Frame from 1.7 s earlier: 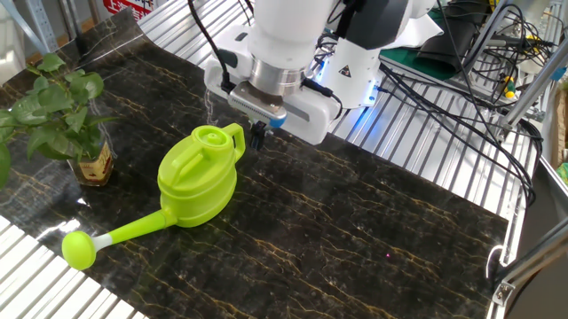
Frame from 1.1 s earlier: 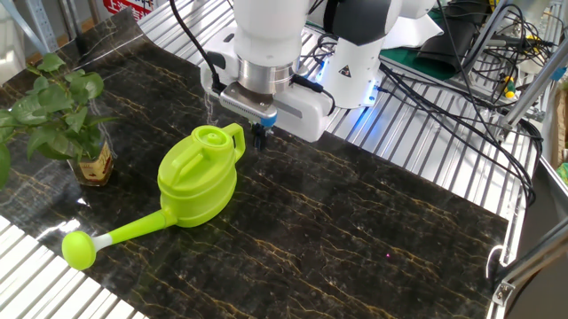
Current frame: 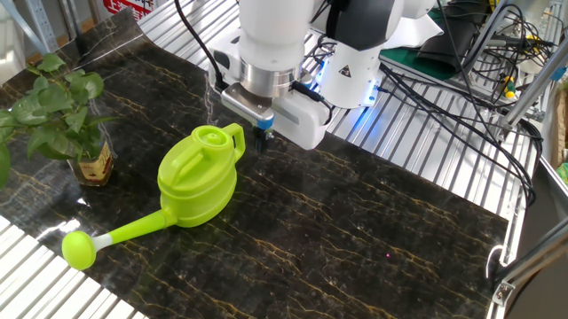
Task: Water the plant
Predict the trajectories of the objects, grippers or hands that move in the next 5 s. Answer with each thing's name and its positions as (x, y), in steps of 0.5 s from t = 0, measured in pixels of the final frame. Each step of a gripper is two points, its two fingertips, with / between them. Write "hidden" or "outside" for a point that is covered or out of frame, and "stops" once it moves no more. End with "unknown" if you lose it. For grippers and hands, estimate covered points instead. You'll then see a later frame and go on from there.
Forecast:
gripper: (261, 149)/(261, 149) (254, 148)/(254, 148) (247, 149)/(247, 149) (233, 149)/(233, 149) (220, 151)/(220, 151) (210, 158)/(210, 158) (201, 155)/(201, 155) (199, 158)/(199, 158) (194, 157)/(194, 157) stops

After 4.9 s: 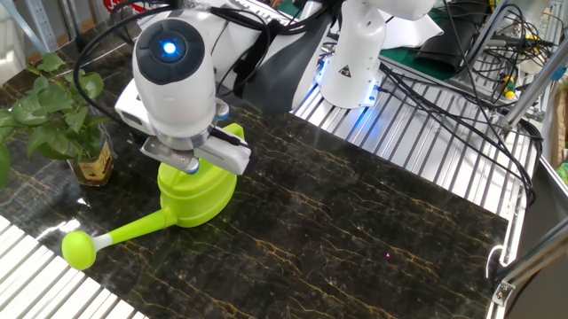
gripper: (192, 160)/(192, 160) (190, 160)/(190, 160) (176, 158)/(176, 158) (181, 160)/(181, 161) (181, 161)/(182, 161) (181, 161)/(181, 161) (180, 161)/(180, 161) (181, 161)/(181, 161) (181, 161)/(181, 161) (181, 161)/(181, 161) (170, 154)/(193, 167)

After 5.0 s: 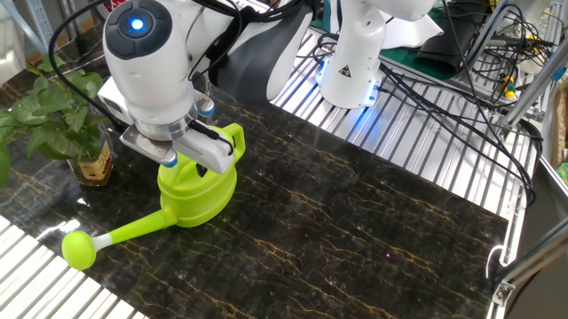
gripper: (181, 161)/(181, 161) (167, 149)/(203, 170) (181, 137)/(214, 156) (176, 142)/(210, 161) (178, 146)/(211, 165) (178, 150)/(211, 168) (172, 150)/(207, 168) (174, 154)/(208, 172) stops

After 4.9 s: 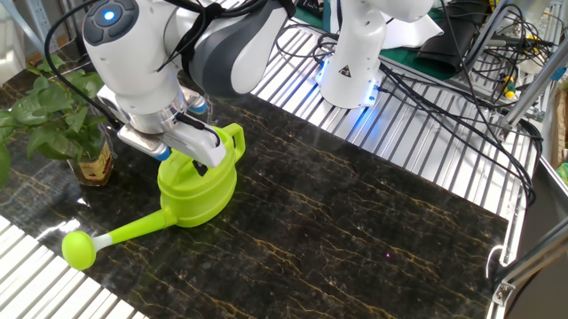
green watering can: (181, 189) (181, 189) (182, 190) (181, 188) (179, 182) stops
gripper: (171, 156)/(205, 174) (171, 156)/(205, 174) (171, 156)/(205, 174) (184, 160)/(191, 164) (187, 152)/(194, 156) (188, 149)/(194, 154) (188, 146)/(195, 150) (188, 146)/(195, 150) (189, 148)/(195, 153) stops

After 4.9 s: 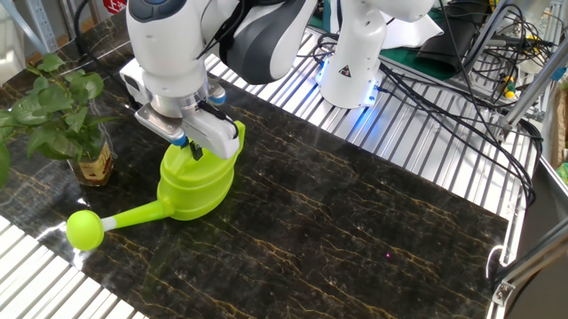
gripper: (189, 151)/(196, 155) (190, 152)/(196, 156) (189, 152)/(196, 156) (189, 152)/(196, 156) (189, 152)/(196, 156) (175, 143)/(209, 166) (171, 145)/(205, 167) (173, 148)/(206, 170) (173, 149)/(205, 172) (171, 154)/(203, 177) (170, 155)/(202, 178)

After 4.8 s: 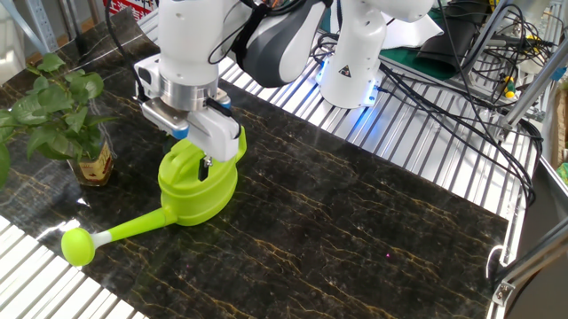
green watering can: (181, 187) (181, 187) (181, 187) (181, 187) (181, 187) (181, 186) (180, 186) (180, 186) (180, 181) (182, 171) (198, 162)
gripper: (170, 154)/(202, 177) (170, 153)/(201, 175) (172, 152)/(203, 175) (172, 152)/(203, 175) (172, 152)/(203, 175) (172, 152)/(203, 175) (172, 152)/(203, 175) (172, 152)/(203, 175) (185, 161)/(192, 165) (186, 148)/(193, 153) (195, 137)/(202, 143)

